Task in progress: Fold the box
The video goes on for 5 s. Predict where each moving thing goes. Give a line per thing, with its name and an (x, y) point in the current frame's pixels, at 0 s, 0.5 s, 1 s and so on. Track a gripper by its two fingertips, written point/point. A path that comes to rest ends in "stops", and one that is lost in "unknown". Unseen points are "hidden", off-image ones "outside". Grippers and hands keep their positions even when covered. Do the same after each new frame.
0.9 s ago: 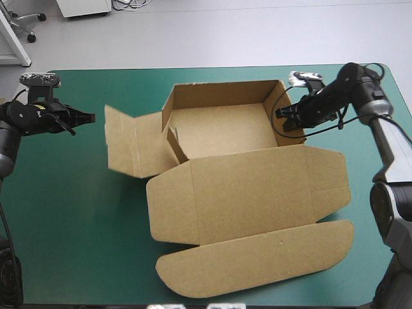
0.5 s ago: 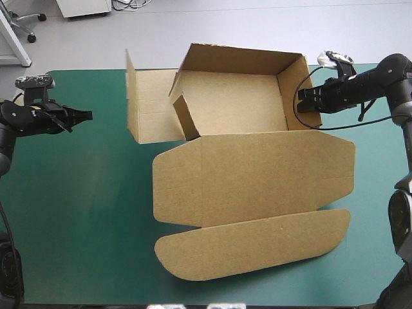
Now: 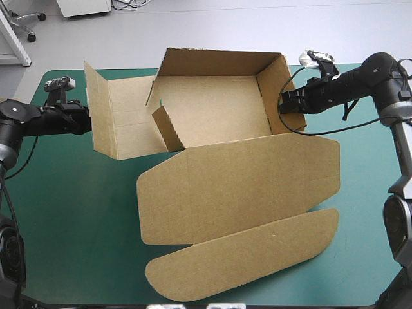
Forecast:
brown cardboard box: (220, 171) (232, 180) (234, 193) (234, 198) (235, 198) (231, 199) (227, 199) (221, 198) (216, 196) (221, 194) (217, 191)
left gripper: (107, 118)/(107, 123) (145, 115)/(145, 120) (154, 114)/(154, 118) (154, 114)/(154, 118) (165, 115)/(165, 119) (167, 120)/(167, 125) (167, 126)/(166, 132) (170, 128)/(169, 134) (177, 123)/(176, 129) (183, 120)/(183, 125) (185, 113)/(185, 118)
right gripper: (281, 97)/(283, 106) (274, 102)/(277, 110) (261, 113)/(265, 119) (256, 117)/(260, 122) (257, 117)/(261, 122) (250, 120)/(256, 124) (241, 123)/(250, 126) (235, 124)/(247, 127) (234, 124)/(246, 127) (237, 125)/(249, 128) (239, 126)/(251, 129)

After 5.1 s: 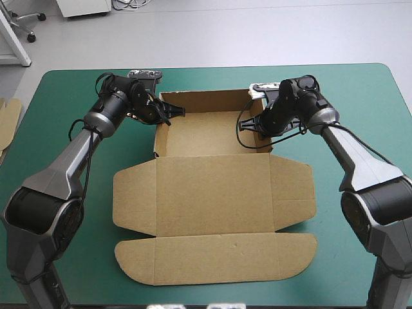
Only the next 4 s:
brown cardboard box: (214, 189) (217, 180) (216, 186) (216, 193) stops
left gripper: (185, 109)/(185, 115) (183, 104)/(183, 110) (179, 109)/(179, 114) (179, 115)/(178, 120) (179, 115)/(179, 120) (180, 117)/(179, 123) (181, 122)/(180, 127) (181, 117)/(181, 123) (178, 104)/(178, 109)
right gripper: (239, 126)/(251, 129) (239, 114)/(252, 118) (236, 116)/(249, 120) (234, 121)/(247, 125) (234, 124)/(247, 128) (233, 127)/(246, 131) (231, 130)/(243, 134) (230, 122)/(240, 127) (229, 109)/(237, 114)

